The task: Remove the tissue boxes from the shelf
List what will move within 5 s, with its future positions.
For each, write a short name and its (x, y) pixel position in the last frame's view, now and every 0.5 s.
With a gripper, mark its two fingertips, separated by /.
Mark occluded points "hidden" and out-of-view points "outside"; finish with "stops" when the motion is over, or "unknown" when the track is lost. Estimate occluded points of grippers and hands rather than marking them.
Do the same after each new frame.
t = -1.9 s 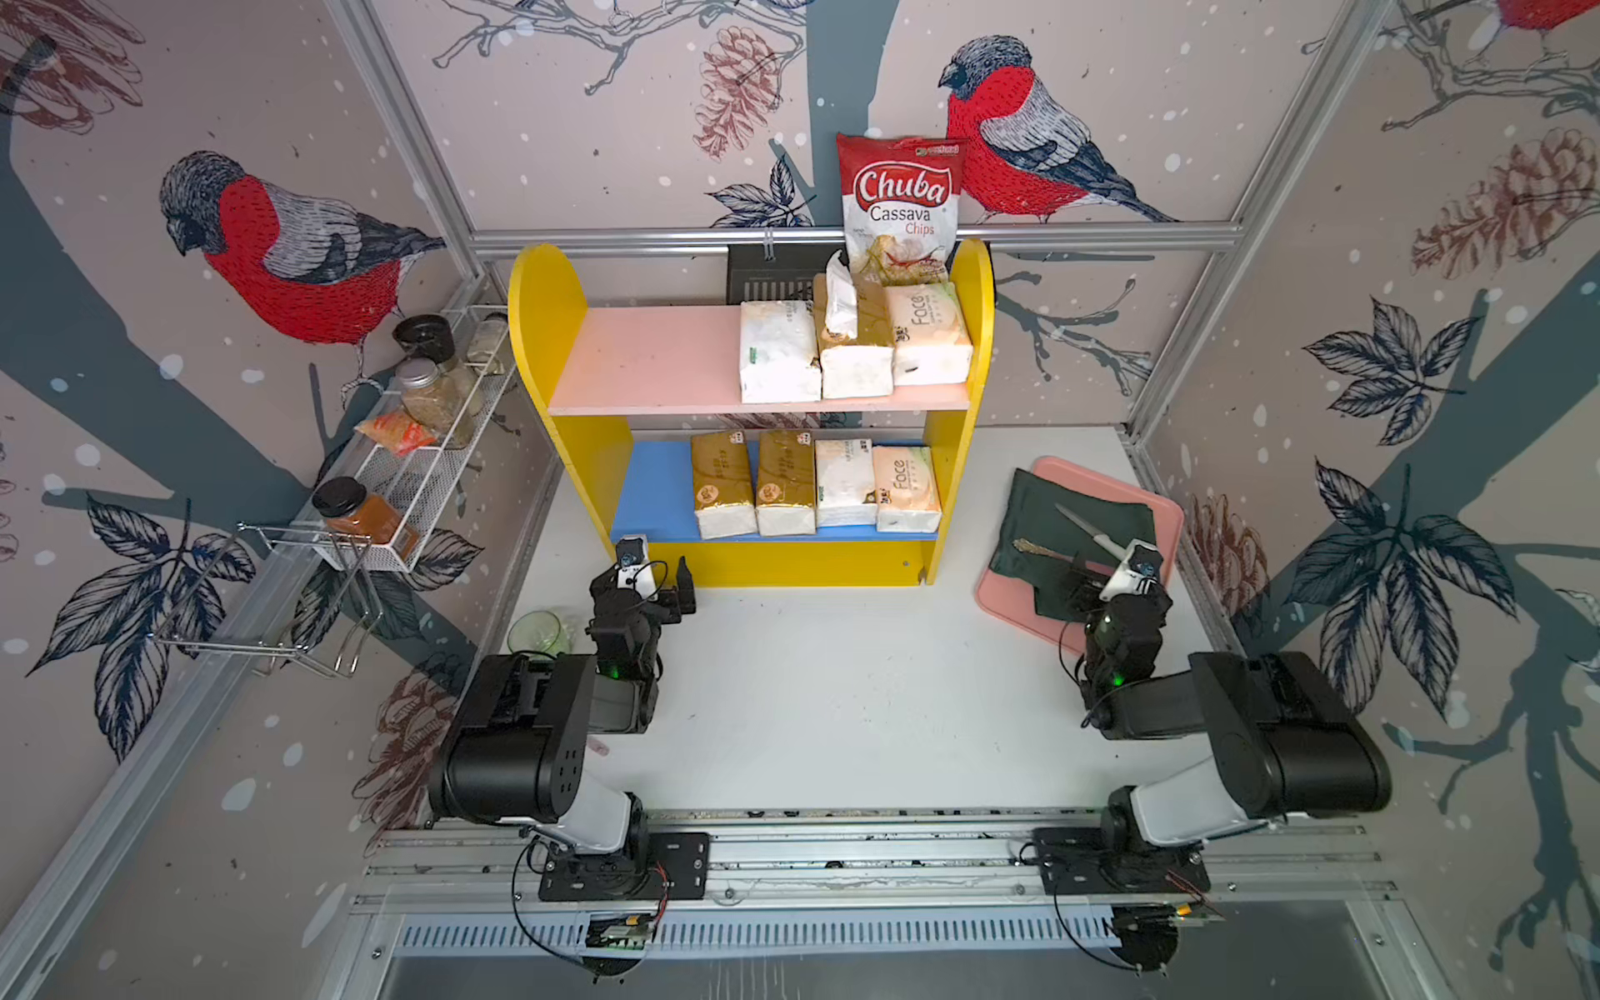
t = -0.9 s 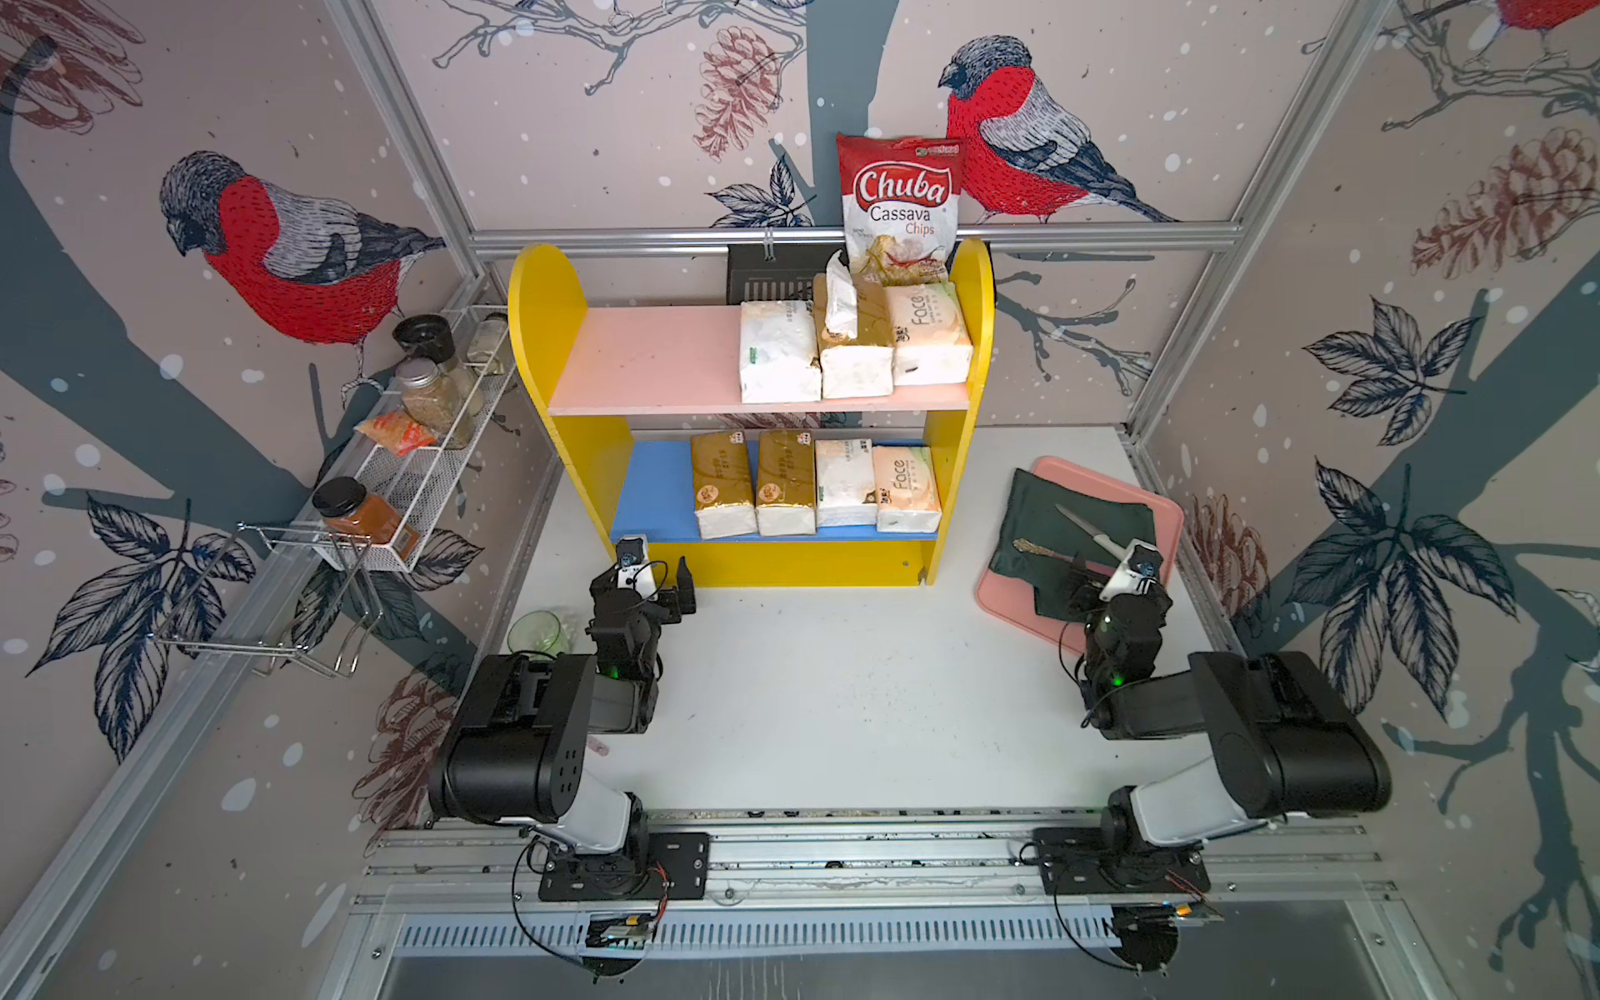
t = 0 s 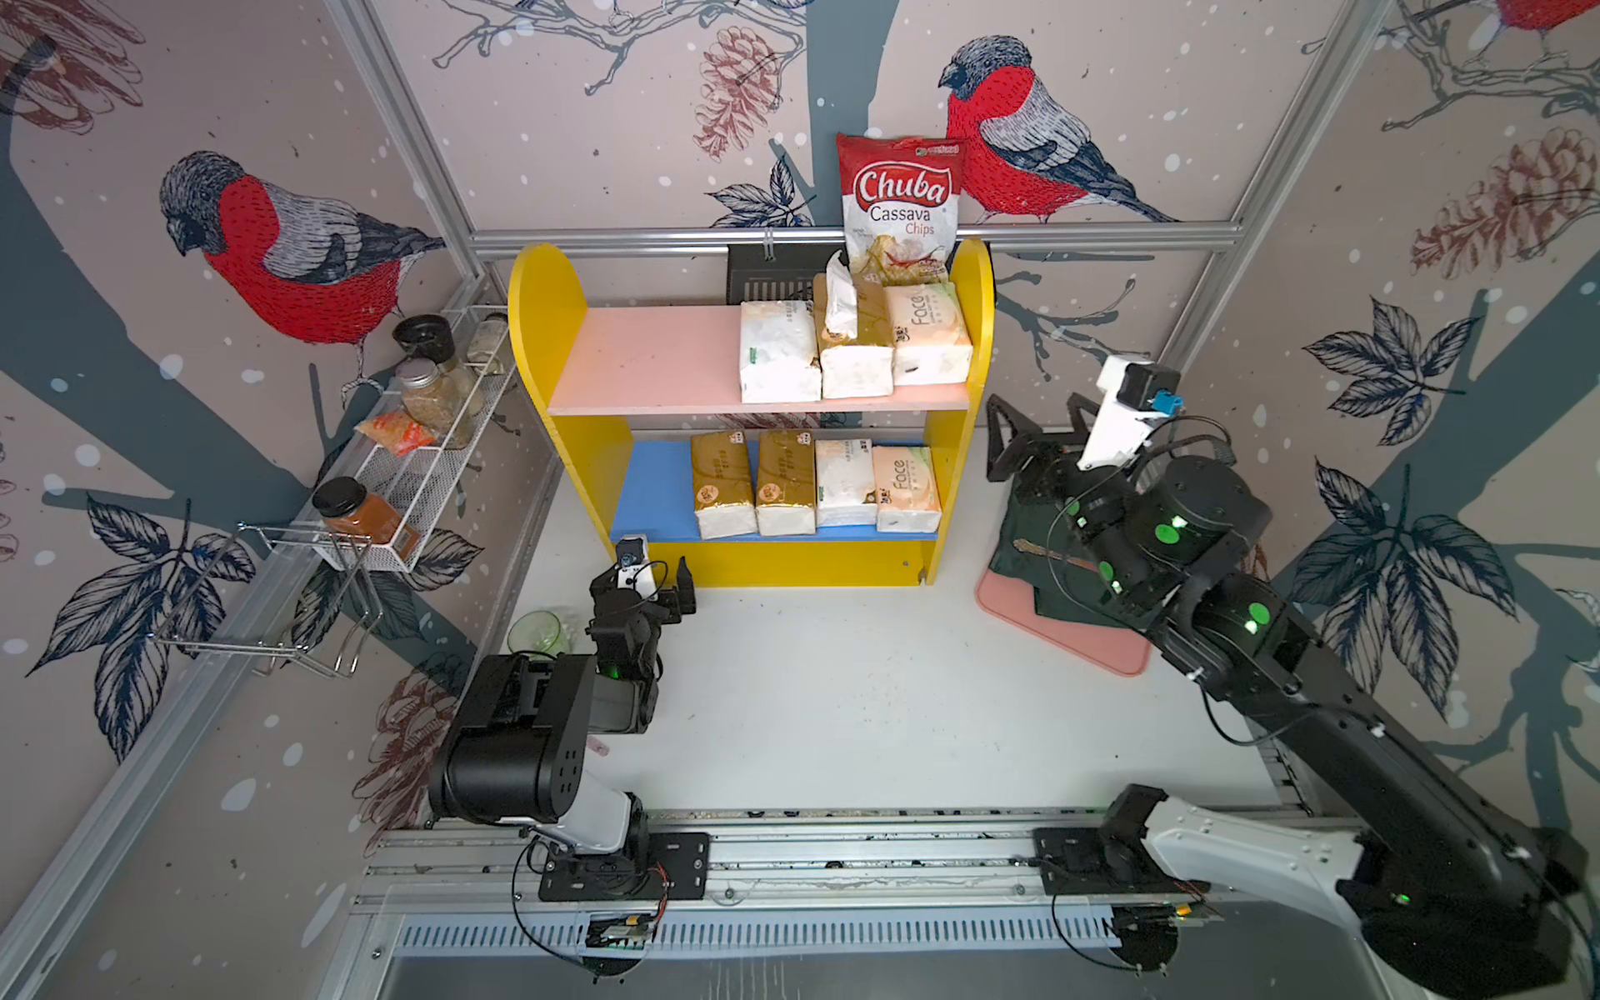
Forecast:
white tissue pack: (777, 350) (777, 350) (777, 350) (779, 341) (776, 336) (762, 367) (787, 456) (871, 549) (956, 641) stops
robot's right gripper: (992, 400)/(1068, 398) (809, 387)/(883, 355) (714, 387)/(778, 341) (724, 377)/(773, 337) (753, 358)/(761, 352) (722, 383)/(734, 372) (784, 514)/(799, 502) (931, 623)/(945, 618) (954, 651)/(967, 648) (927, 664)/(945, 657) (909, 673)/(951, 656)

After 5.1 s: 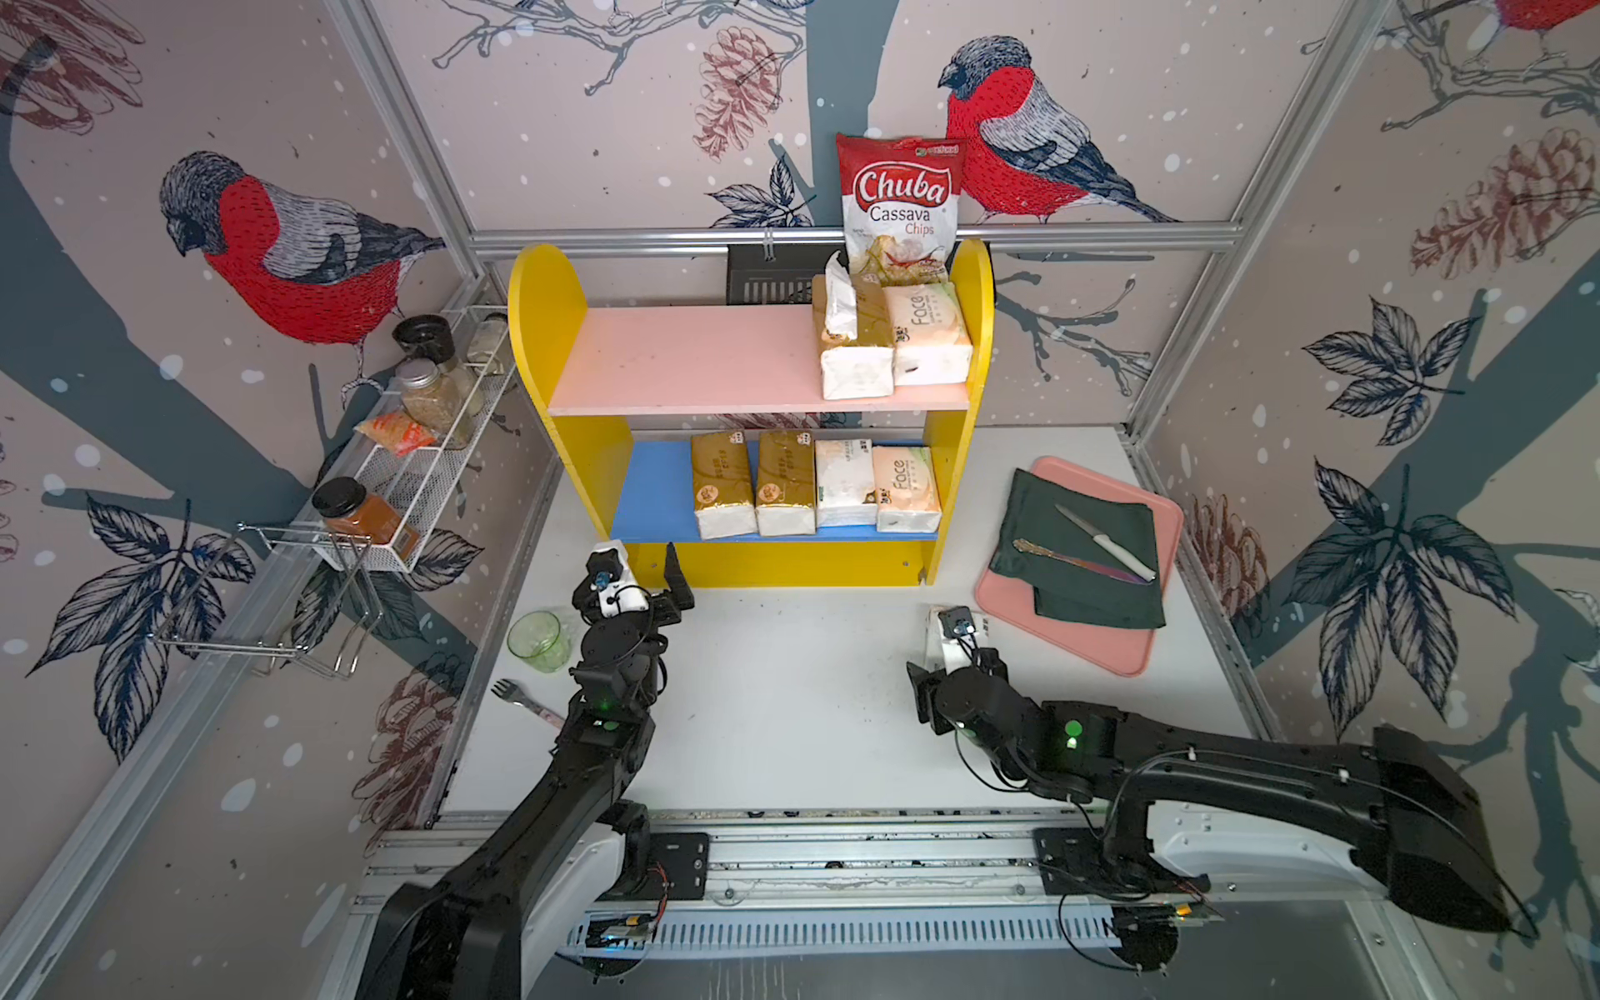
gold tissue pack with protruding tissue: (852, 335) (852, 335) (852, 335) (855, 326) (839, 316) (812, 492) (838, 645) (861, 655) (886, 655) (908, 655) (905, 657)
robot's left gripper: (606, 558)/(670, 546) (671, 453)/(729, 444) (782, 346)/(828, 337) (825, 337)/(835, 334) (808, 329)/(811, 328) (773, 503)/(776, 503) (810, 654)/(813, 654) (833, 664)/(836, 664) (875, 668)/(878, 668) (870, 668)/(892, 665) (863, 602)/(895, 602)
robot's right gripper: (909, 666)/(955, 650) (930, 617)/(984, 609) (932, 601)/(985, 594) (937, 595)/(990, 588) (941, 591)/(994, 585) (956, 580)/(1010, 577) (960, 577)/(1013, 575) (960, 581)/(1014, 578) (973, 578)/(1027, 577) (979, 579)/(1033, 578) (995, 590)/(1045, 602)

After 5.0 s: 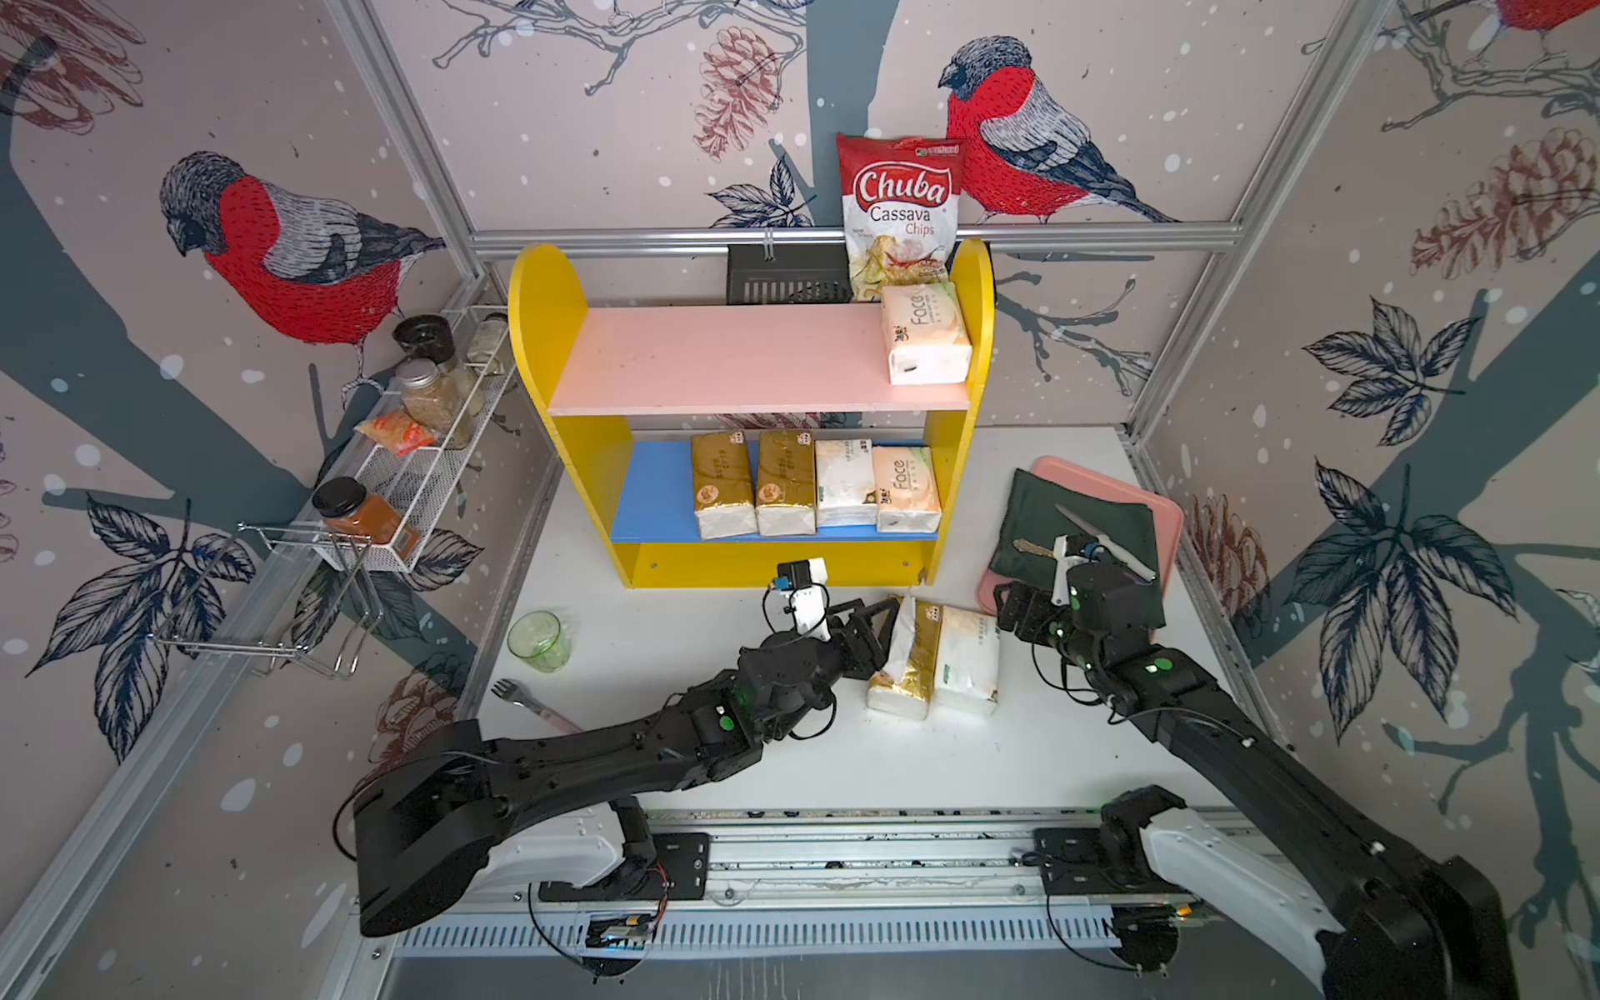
peach tissue pack: (925, 332) (925, 332) (925, 332) (927, 332) (921, 328) (925, 330) (927, 326) (888, 417) (840, 566) (820, 660) (840, 669)
robot's left gripper: (863, 602)/(895, 602) (808, 532)/(859, 534) (820, 420)/(881, 423) (884, 295)/(917, 290) (897, 323)/(924, 317) (879, 337)/(912, 330) (907, 334)/(910, 333) (897, 358)/(901, 358) (799, 598)/(802, 598) (796, 671)/(798, 671) (815, 681)/(818, 681)
robot's right gripper: (995, 590)/(1045, 602) (958, 608)/(998, 622) (954, 586)/(992, 600) (975, 575)/(1016, 590) stops

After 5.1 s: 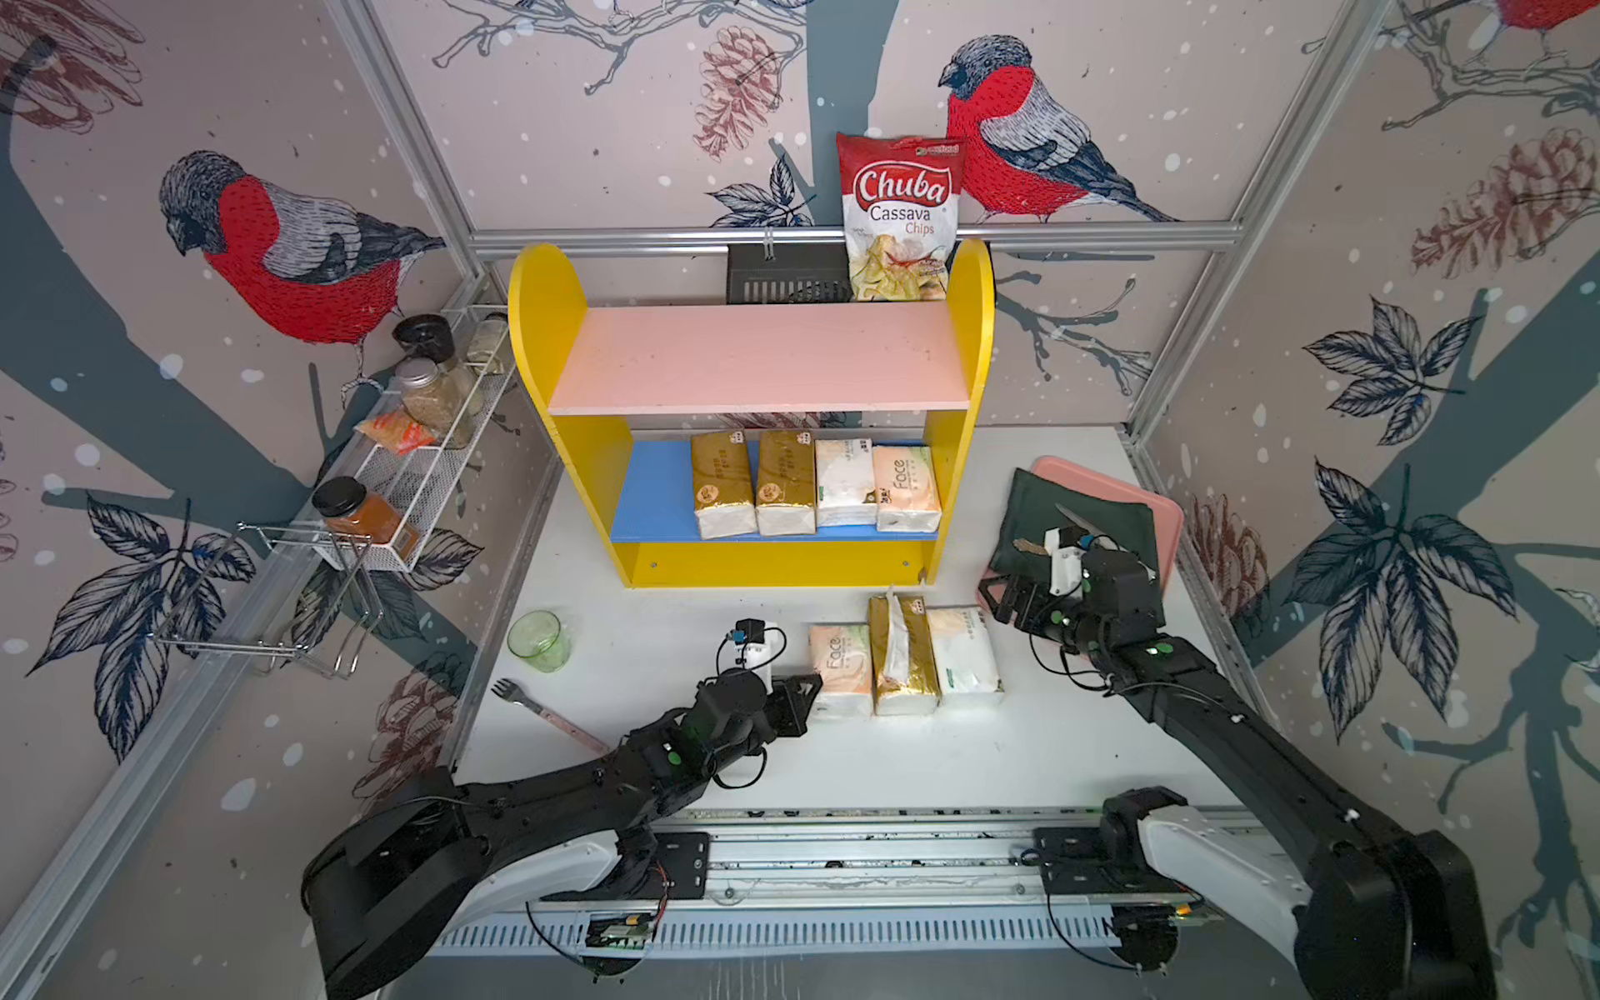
gold tissue pack: (723, 485) (723, 485) (723, 485) (723, 485) (723, 483) (729, 480) (718, 473) (733, 557) (761, 628) (780, 651) (783, 657)
robot's left gripper: (817, 681)/(820, 681) (814, 680)/(833, 679) (744, 616)/(778, 607) (685, 549)/(721, 533) (690, 506)/(723, 493) (708, 497)/(709, 497) (695, 490)/(698, 489) (710, 605)/(712, 604) (738, 665)/(739, 664) (754, 685)/(758, 682) (724, 639)/(753, 623)

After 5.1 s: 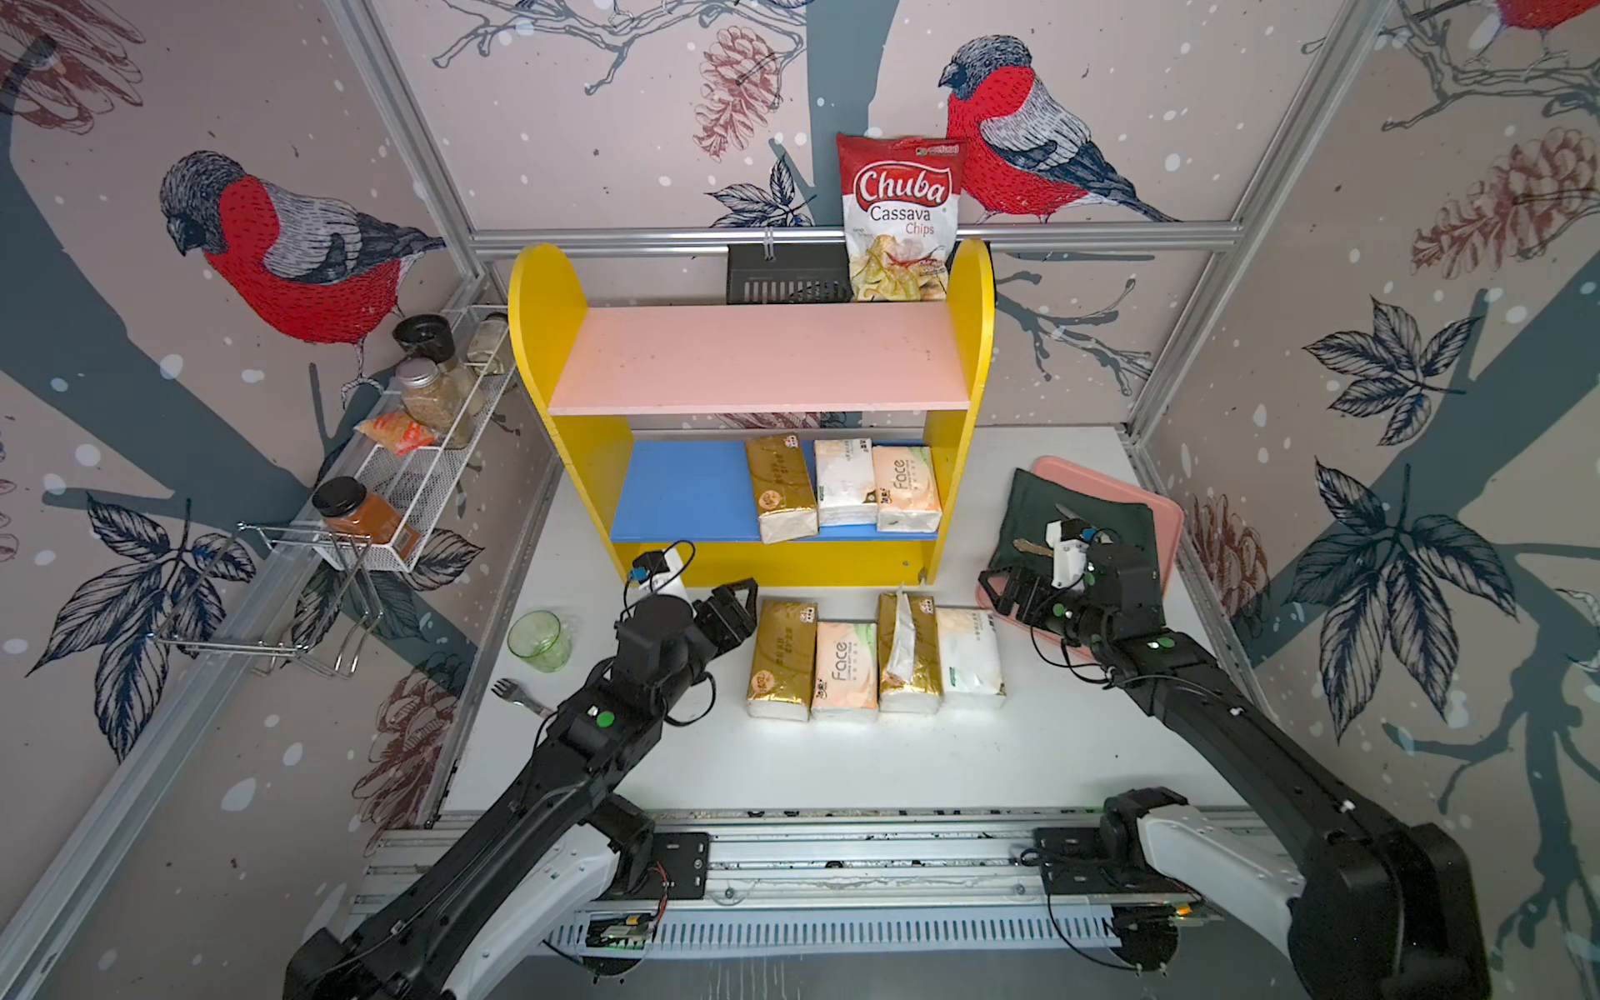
gold tissue pack: (783, 487) (783, 487) (789, 485) (768, 534) (712, 626) (657, 704) (655, 702) (657, 702) (659, 702) (667, 689) (701, 622)
robot's left gripper: (722, 601)/(753, 583) (749, 500)/(774, 487) (772, 492)/(773, 492) (746, 480)/(747, 479) (707, 593)/(709, 593) (672, 638)/(713, 612) (636, 663)/(693, 628) (652, 684)/(707, 649) (659, 680)/(704, 662) (683, 661)/(688, 659) (683, 593)/(688, 590)
robot's right gripper: (981, 577)/(1020, 590) (986, 577)/(1026, 590) (990, 579)/(1030, 593) (991, 581)/(1030, 595) (986, 582)/(1025, 597) (985, 583)/(1024, 597) (978, 577)/(1015, 591) (972, 558)/(1010, 570) (971, 553)/(1008, 565) (973, 549)/(1010, 560) (913, 569)/(941, 574)

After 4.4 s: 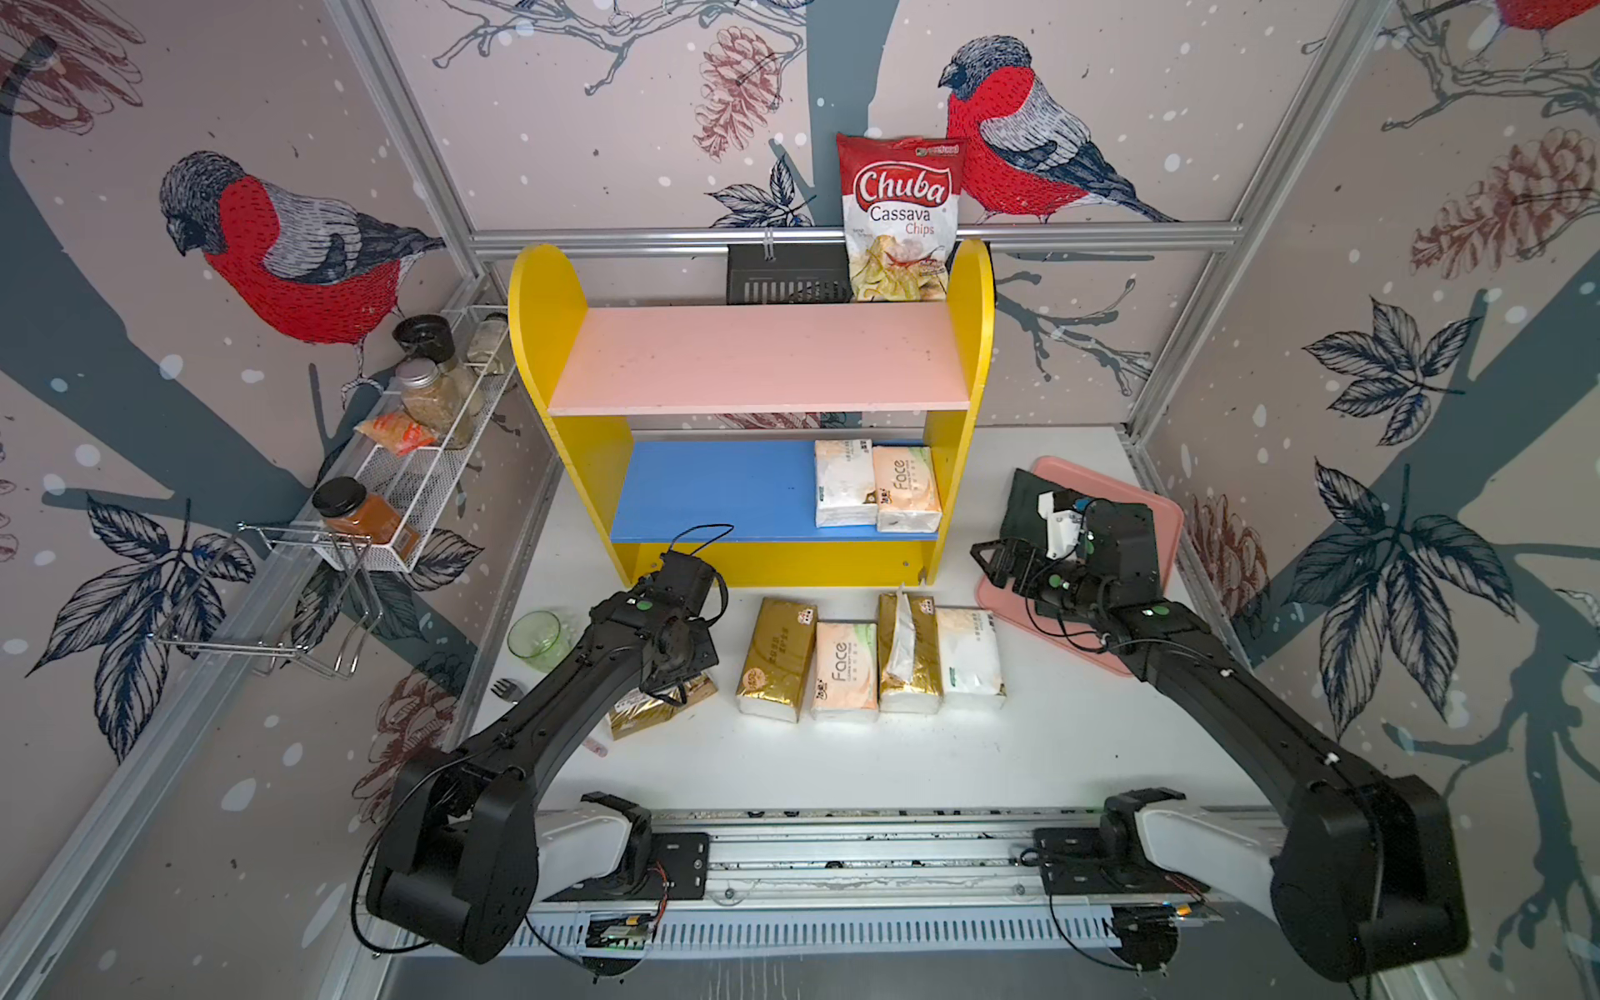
gold tissue pack: (660, 702) (694, 635) (728, 589) (743, 583) (733, 592) (722, 601) (680, 665) (707, 655) stops
robot's left gripper: (685, 667)/(687, 666) (670, 596)/(675, 594) (730, 575)/(733, 573) (745, 572)/(748, 570) (737, 569)/(740, 566) (652, 519)/(700, 491) (616, 522)/(671, 491) (626, 539)/(680, 509) (640, 543)/(692, 515) (749, 545)/(789, 527) (793, 500)/(828, 483)
robot's right gripper: (973, 549)/(1010, 561) (935, 562)/(966, 568) (841, 583)/(856, 588) (789, 578)/(799, 583) (780, 579)/(780, 579) (761, 598)/(763, 598) (700, 679)/(702, 675) (709, 714)/(728, 677) (727, 671)/(764, 631) (883, 587)/(925, 575) (958, 550)/(997, 553)

